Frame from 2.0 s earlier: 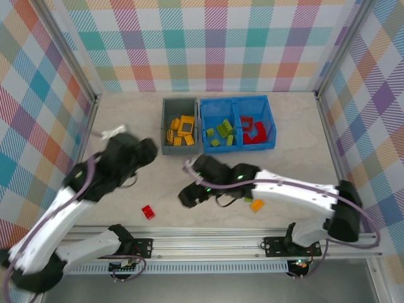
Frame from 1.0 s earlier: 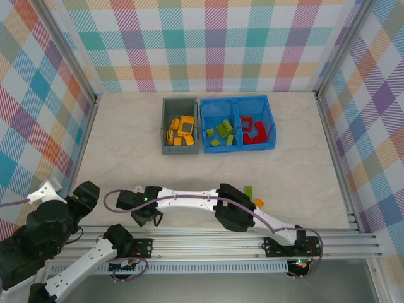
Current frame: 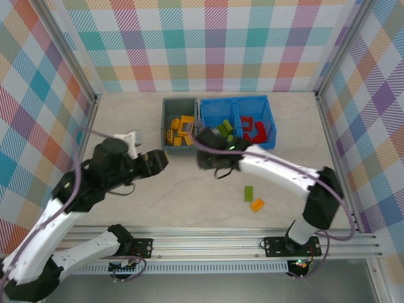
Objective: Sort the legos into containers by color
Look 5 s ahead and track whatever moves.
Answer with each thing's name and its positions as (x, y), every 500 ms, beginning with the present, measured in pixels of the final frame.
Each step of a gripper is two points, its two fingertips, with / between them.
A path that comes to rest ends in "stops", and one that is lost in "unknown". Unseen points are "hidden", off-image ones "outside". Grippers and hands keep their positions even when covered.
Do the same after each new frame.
robot's left gripper: (154, 160)/(167, 157) (223, 151)/(237, 153) (232, 150)/(245, 152) (229, 154)/(242, 157) (231, 155)/(244, 158) (241, 192)/(254, 201) (244, 206)/(257, 216) (250, 204)/(261, 213) (252, 203)/(257, 208) (205, 160)/(213, 161) (172, 137)/(179, 136)
robot's right gripper: (201, 161)/(209, 159) (249, 120)/(256, 122) (250, 112)/(256, 113) (252, 113)/(260, 114) (248, 111)/(259, 112) (258, 102)/(277, 106) (262, 144)/(281, 146) (290, 162)/(308, 169) (291, 167)/(309, 174) (259, 166)/(273, 170) (204, 179)/(220, 173)

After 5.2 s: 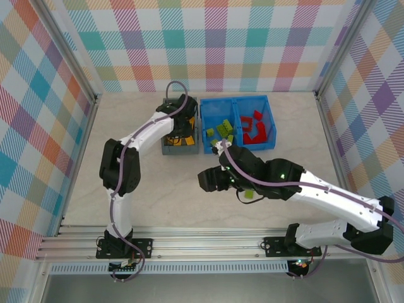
long green lego brick: (249, 191) (249, 191) (249, 191) (249, 191) (249, 191) hidden hidden hidden hidden (213, 123) (213, 123)
robot's left gripper: (176, 134)/(182, 134) (174, 138)/(183, 137) (168, 128)/(179, 125) (192, 180)/(205, 182) (199, 192)/(212, 195) (191, 182)/(205, 184) (192, 141)/(207, 141) (198, 136)/(212, 137) (196, 137)/(210, 137) (150, 143)/(173, 134) (110, 168)/(135, 161)
robot's right gripper: (201, 177)/(217, 171) (212, 174)/(231, 170) (239, 172)/(259, 174) (242, 192)/(260, 195) (244, 193)/(255, 195) (242, 182)/(247, 183) (215, 122)/(220, 123) (208, 119)/(213, 120) (207, 118)/(217, 120) (238, 110)/(262, 115) (274, 153)/(299, 157)

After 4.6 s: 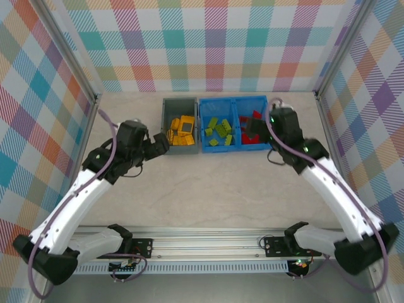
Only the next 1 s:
robot's left gripper: (140, 150)/(163, 141) (110, 174)/(133, 167) (123, 155)/(144, 151)
robot's right gripper: (252, 123)/(277, 128) (272, 161)/(296, 164) (267, 149)/(289, 150)

